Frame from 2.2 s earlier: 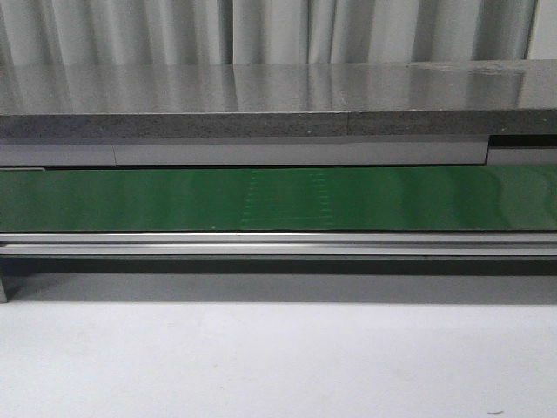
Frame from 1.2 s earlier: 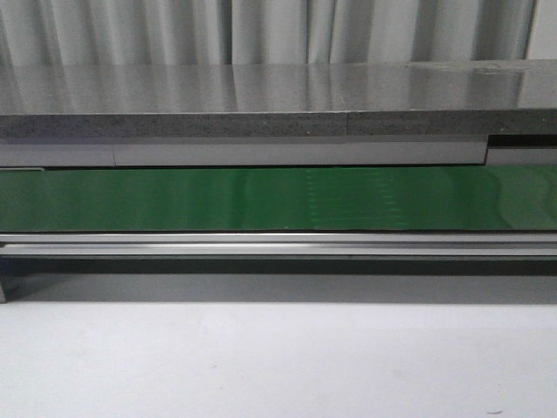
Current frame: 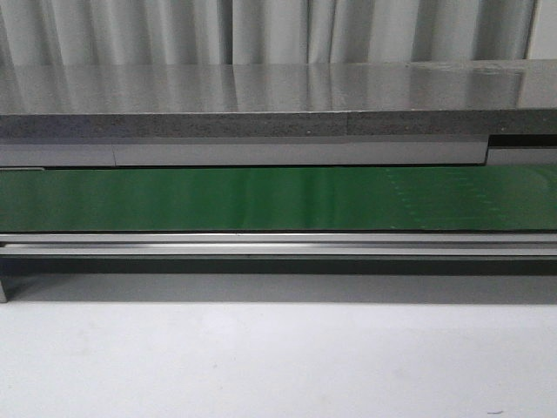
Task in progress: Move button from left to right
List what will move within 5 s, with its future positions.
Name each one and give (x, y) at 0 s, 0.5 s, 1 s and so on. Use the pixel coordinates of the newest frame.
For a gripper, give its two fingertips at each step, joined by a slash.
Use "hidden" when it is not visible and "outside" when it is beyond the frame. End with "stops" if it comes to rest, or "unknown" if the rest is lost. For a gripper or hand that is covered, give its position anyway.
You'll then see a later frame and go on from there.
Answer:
black push button with yellow cap: hidden hidden hidden hidden hidden hidden hidden hidden hidden (3, 179) (15, 187)

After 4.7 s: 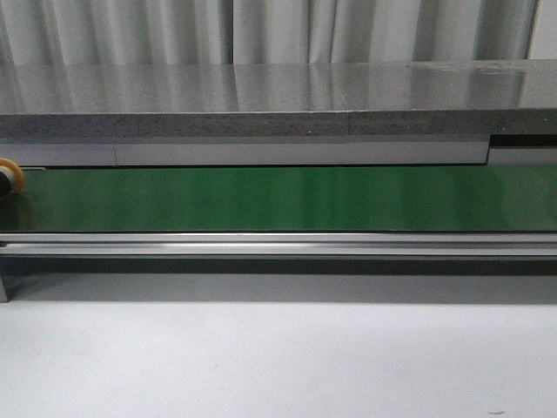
black push button with yellow cap: (7, 180) (24, 190) (57, 192) (97, 192) (137, 192) (179, 192) (219, 192) (260, 192) (300, 192) (341, 191) (383, 191)
robot's right gripper: outside outside outside outside outside outside outside outside outside outside (516, 84)/outside

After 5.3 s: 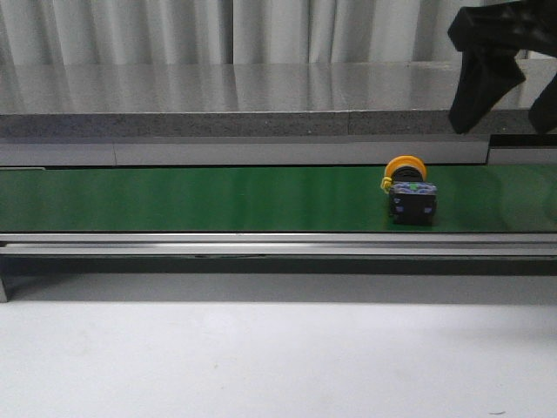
black push button with yellow cap: (410, 191) (454, 191) (485, 190) (506, 138) hidden hidden hidden hidden hidden hidden hidden
robot's right gripper: (457, 122)/(523, 128) (446, 153)/(510, 158) (450, 203)/(502, 204) (463, 170)/(506, 169) outside outside outside outside outside outside outside

